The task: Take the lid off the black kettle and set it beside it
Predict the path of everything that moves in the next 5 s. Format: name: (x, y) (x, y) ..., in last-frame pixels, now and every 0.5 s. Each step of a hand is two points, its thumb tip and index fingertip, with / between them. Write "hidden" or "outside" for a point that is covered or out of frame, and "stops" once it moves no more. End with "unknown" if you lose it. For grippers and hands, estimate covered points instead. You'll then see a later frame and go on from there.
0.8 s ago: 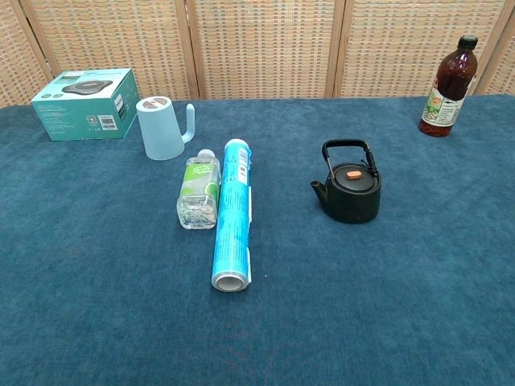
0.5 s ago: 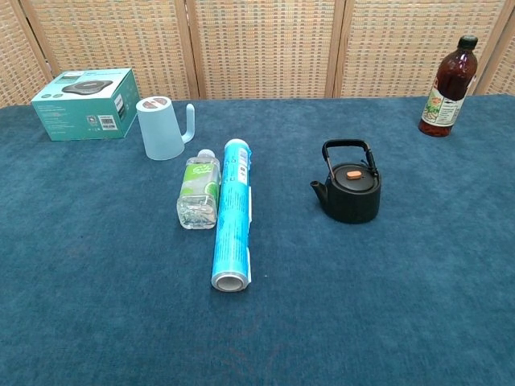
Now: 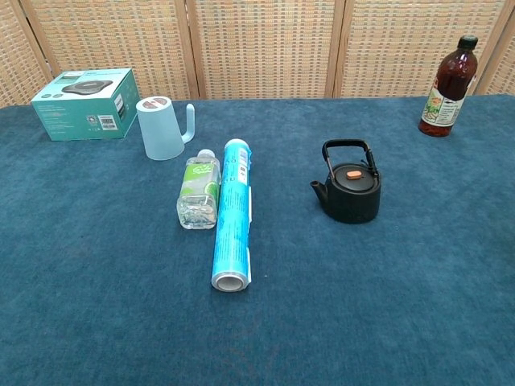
black kettle lid with orange knob: (355, 179) (355, 179) (355, 179) (355, 179) (355, 179) (355, 179) (355, 165) (383, 156) (425, 173) (425, 201) (425, 208)
five-fingered robot hand: outside (427, 111)/(411, 95) (363, 156)/(353, 144) (352, 167)/(345, 158) (350, 174)/(344, 165) (352, 178)/(347, 171) (354, 164)/(349, 157) (384, 155)/(379, 147) (428, 171)/(421, 163) (443, 191)/(423, 158) (465, 187)/(426, 116)

